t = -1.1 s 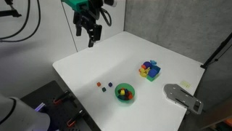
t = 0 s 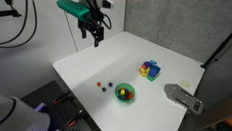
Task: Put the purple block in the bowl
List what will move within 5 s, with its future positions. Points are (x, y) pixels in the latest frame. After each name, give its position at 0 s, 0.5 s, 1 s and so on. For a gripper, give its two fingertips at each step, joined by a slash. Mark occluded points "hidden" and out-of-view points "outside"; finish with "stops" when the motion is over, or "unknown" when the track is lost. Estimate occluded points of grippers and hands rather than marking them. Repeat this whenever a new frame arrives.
purple block: (110, 85) (110, 85) (110, 85) (110, 85) (110, 85) (110, 85) (110, 85) (110, 85) (111, 82) (112, 79) (118, 79)
gripper: (95, 47)/(84, 39) (99, 56)/(90, 49) (102, 67)/(95, 60) (107, 77)/(100, 70) (109, 84)/(102, 78) (110, 85)/(104, 78) (111, 85)/(106, 79) (112, 86)/(106, 80) (111, 85)/(109, 83) (112, 81)/(110, 79) (119, 77)/(117, 76)

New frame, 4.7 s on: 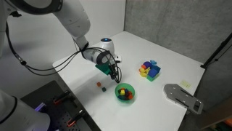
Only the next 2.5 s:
purple block: (113, 78) (120, 80) (127, 86) (129, 89) stops
yellow block: (123, 92) (123, 92) (120, 94) (118, 95) stops
gripper: (114, 78)/(112, 77) (122, 79)/(120, 77) (127, 86)/(122, 83) (121, 79)/(112, 74) (111, 66)/(102, 60) (107, 51)/(98, 44)

